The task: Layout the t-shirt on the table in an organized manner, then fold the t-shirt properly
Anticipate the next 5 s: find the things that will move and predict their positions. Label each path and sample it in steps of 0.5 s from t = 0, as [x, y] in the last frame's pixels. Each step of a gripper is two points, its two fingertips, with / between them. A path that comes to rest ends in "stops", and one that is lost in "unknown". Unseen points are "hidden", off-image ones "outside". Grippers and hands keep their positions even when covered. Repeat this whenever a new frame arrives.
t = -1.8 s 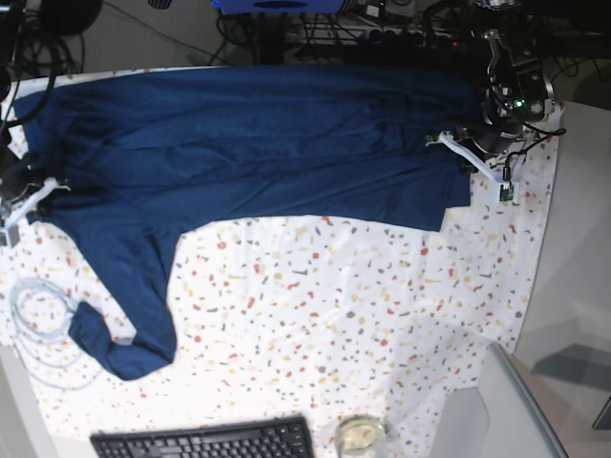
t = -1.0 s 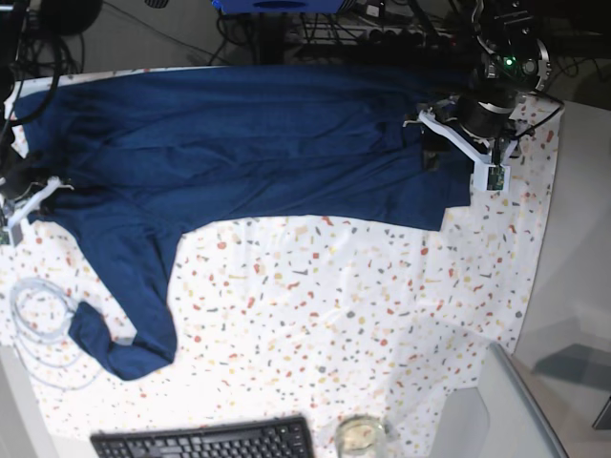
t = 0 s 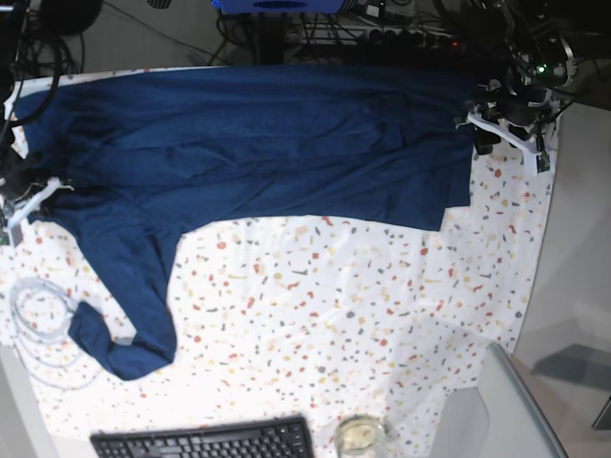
navy blue t-shirt: [234, 166] [234, 166] [234, 166] [234, 166] [242, 174] [251, 181] [255, 186] [253, 184] [244, 170] [240, 162] [239, 159]
robot's left gripper: [504, 147]/[478, 151] [493, 149]/[463, 157] [467, 154]/[447, 158] [458, 161]/[457, 161] [477, 243]/[476, 244] [483, 306]/[481, 306] [493, 309]/[492, 310] [499, 284]/[498, 285] [498, 212]/[497, 212] [497, 159]/[496, 159] [493, 136]/[491, 136]
robot's right gripper: [47, 217]/[46, 217] [47, 217]/[47, 217] [47, 217]/[47, 217] [47, 217]/[47, 217] [44, 242]/[43, 242] [38, 288]/[38, 288] [28, 292]/[27, 292] [25, 286]/[24, 286] [33, 227]/[32, 227] [22, 203]/[22, 203] [34, 173]/[34, 173]

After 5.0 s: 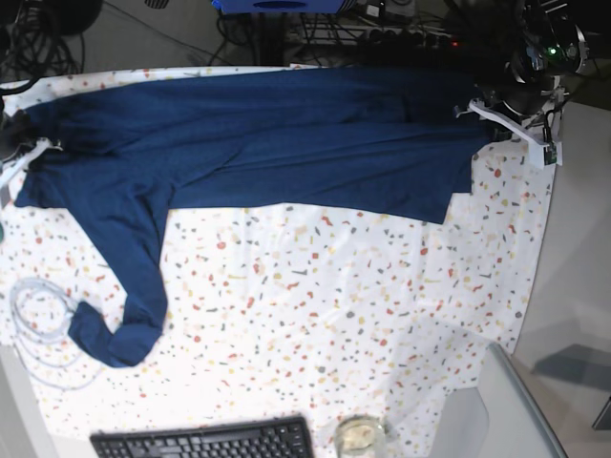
robot's left gripper: [493, 136]/[491, 136] [493, 127]/[492, 128] [491, 111]/[490, 111] [490, 115]/[488, 115] [522, 117]/[492, 123] [453, 177]/[453, 177] [435, 151]/[435, 151] [528, 167]/[528, 167] [550, 151]/[549, 151] [542, 140]/[542, 140] [574, 132]/[573, 132]
robot's right gripper: [34, 173]/[34, 173] [20, 194]/[19, 194] [26, 177]/[25, 177] [32, 179]/[30, 178] [19, 198]/outside [30, 204]/[27, 203] [27, 203]/[25, 202] [53, 287]/[47, 286] [155, 315]/[124, 316] [148, 299]/[135, 299] [153, 299]/[152, 299]

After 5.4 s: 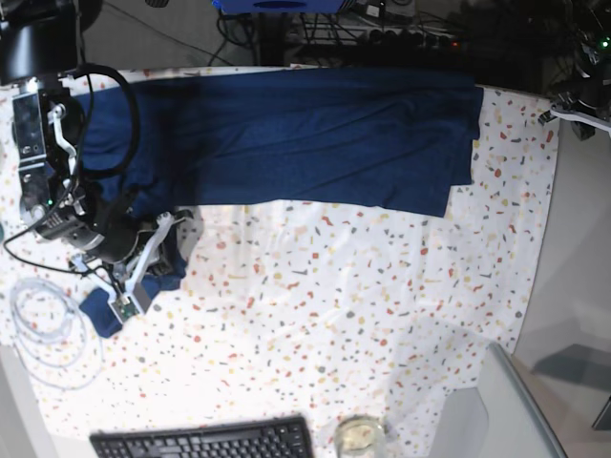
navy blue t-shirt: [242, 152] [250, 147] [250, 147] [250, 147] [251, 146] [253, 144] stops
robot's left gripper: [579, 135]/[579, 135] [575, 131]/[575, 131] [577, 129]/[577, 129] [589, 119]/[589, 119] [585, 96]/[585, 96] [593, 100]/[593, 100] [600, 96]/[600, 96] [600, 96]/[599, 96] [595, 93]/[595, 94] [576, 97]/[576, 97] [543, 130]/[521, 130]
robot's right gripper: [166, 275]/[164, 276] [187, 187]/[185, 188] [208, 203]/[175, 214] [137, 290]/[112, 280] [136, 278]/[125, 275] [190, 278]/[188, 279] [353, 170]/[351, 172] [420, 148]/[418, 150] [445, 146]/[444, 148] [453, 140]/[443, 156] [423, 155]/[377, 207]

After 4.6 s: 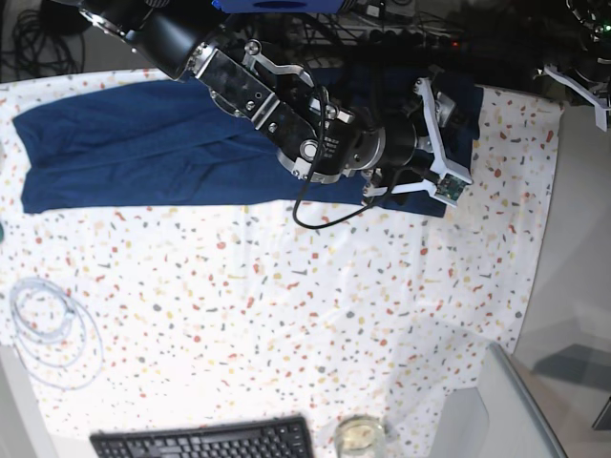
navy blue t-shirt: [256, 142] [256, 142] [256, 142] [256, 142] [256, 142] [254, 147] [259, 154] [266, 157] [237, 155] [213, 155] [206, 155]
robot's left gripper: [572, 101]/[571, 101] [548, 133]/[505, 134] [491, 131]/[446, 131] [484, 133]/[438, 130] [473, 137]/[430, 138] [423, 151]/[420, 151] [460, 199]/[457, 198] [450, 195]/[447, 194] [315, 188]/[312, 187] [242, 185]/[239, 183] [220, 180]/[217, 178]
robot's right gripper: [462, 131]/[438, 167] [398, 161]/[350, 209] [368, 149]/[320, 194] [368, 147]/[320, 192] [367, 148]/[319, 193] [317, 184]/[263, 217] [188, 227]/[133, 233] [146, 221]/[94, 218] [125, 222]/[73, 219] [117, 224]/[66, 219] [116, 224]/[65, 219]

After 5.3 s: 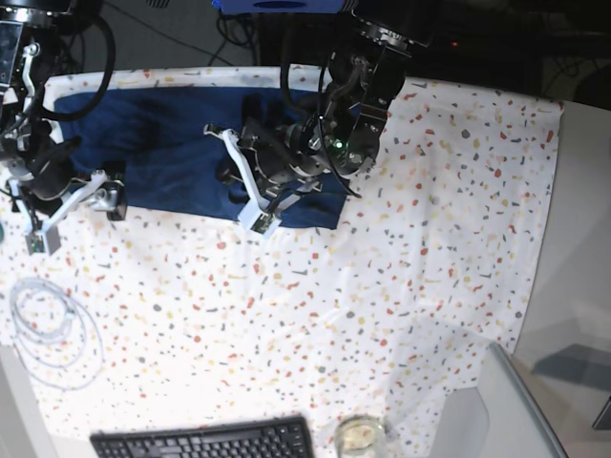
robot's left gripper: [221, 174]/[218, 172] [209, 170]/[206, 168] [199, 172]/[196, 170] [199, 172]/[196, 170] [178, 167]/[148, 139] [181, 190]/[181, 190] [437, 190]/[436, 190] [561, 142]/[561, 142] [559, 137]/[559, 137] [554, 127]/[554, 127] [555, 132]/[555, 132]
robot's right gripper: [116, 223]/[65, 219] [116, 223]/[65, 219] [116, 224]/[65, 220] [116, 224]/[65, 220] [116, 224]/[65, 219] [71, 227]/[24, 215] [220, 166]/[164, 190] [293, 114]/[240, 149] [281, 117]/[254, 133] [249, 127]/[248, 127] [194, 119]/[193, 119]

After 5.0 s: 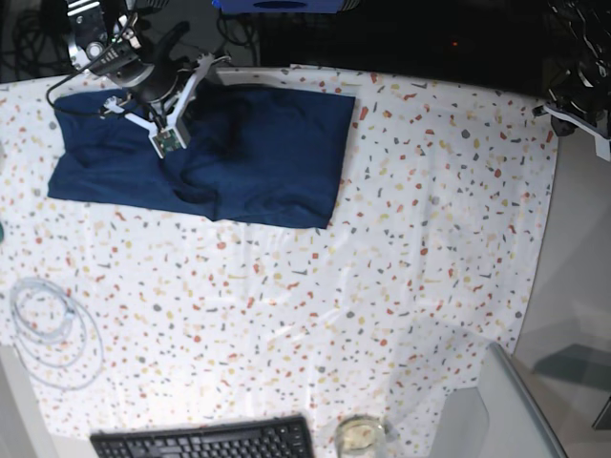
robot's right gripper: [194, 119]/[193, 119] [196, 104]/[195, 104] [178, 117]/[149, 118] [196, 119]/[162, 123] [155, 132]/[153, 132] [243, 76]/[193, 89] [212, 87]/[182, 93] [174, 121]/[172, 122] [174, 133]/[172, 134] [172, 105]/[170, 106] [202, 100]/[165, 108]

